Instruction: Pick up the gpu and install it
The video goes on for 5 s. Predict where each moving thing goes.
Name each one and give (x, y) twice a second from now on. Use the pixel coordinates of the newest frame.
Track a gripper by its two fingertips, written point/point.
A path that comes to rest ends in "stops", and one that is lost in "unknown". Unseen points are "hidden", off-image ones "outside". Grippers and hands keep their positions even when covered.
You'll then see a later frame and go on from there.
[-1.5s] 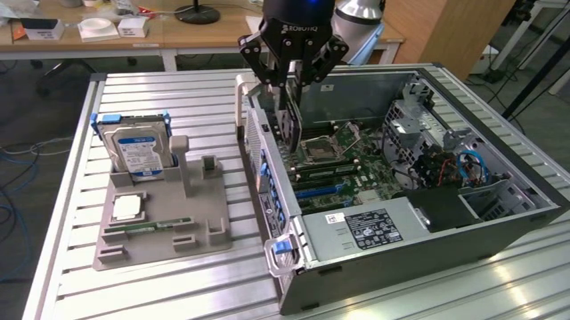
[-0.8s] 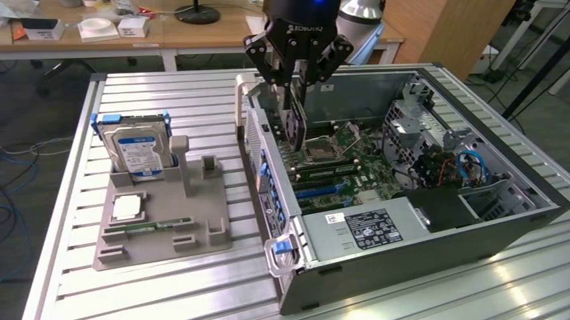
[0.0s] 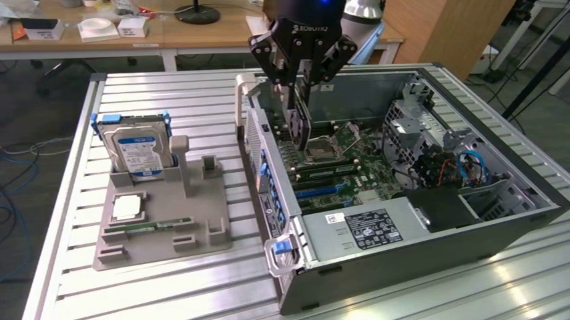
graphics card: (297, 114) (300, 114) (302, 113) (305, 113) (307, 113) (310, 113) (313, 112) (316, 112) (318, 111) (321, 111) (324, 110)
gripper: (300, 106)/(289, 107) (302, 106)/(291, 107) (304, 106)/(294, 106) (307, 105)/(296, 106) (309, 105)/(298, 106) (311, 105)/(300, 106) (313, 105)/(303, 106) (316, 105)/(305, 105) (320, 104)/(309, 105) (323, 104)/(313, 105) (326, 104)/(316, 105)

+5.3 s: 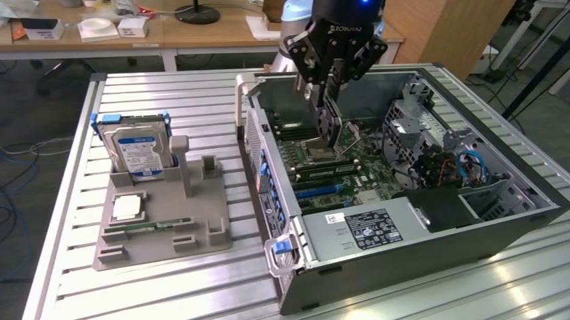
graphics card: (326, 110) (329, 110) (331, 109) (334, 108) (335, 108) (335, 108) (337, 108) (339, 108) (344, 107) (351, 105) (354, 105)
gripper: (328, 104)/(318, 104) (331, 103)/(321, 104) (334, 103)/(323, 104) (336, 103)/(326, 104) (337, 103)/(327, 104) (337, 103)/(327, 104) (337, 103)/(327, 104) (338, 103)/(328, 103) (346, 102)/(336, 103) (355, 101)/(345, 102) (360, 101)/(350, 102)

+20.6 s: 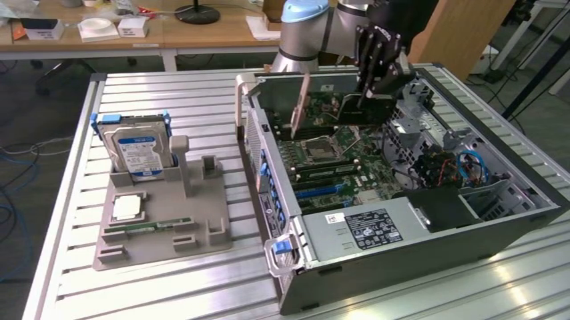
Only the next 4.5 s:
graphics card: (343, 108) (342, 110) (342, 110) (342, 110) (342, 110) (342, 110) (342, 110) (340, 114) (339, 118) (338, 121)
gripper: (359, 101)/(363, 107) (359, 101)/(363, 108) (358, 101)/(363, 108) (358, 101)/(363, 108) (358, 101)/(363, 108) (358, 101)/(363, 108) (358, 101)/(363, 108) (357, 106)/(361, 113) (355, 110)/(360, 117) (354, 114)/(359, 120)

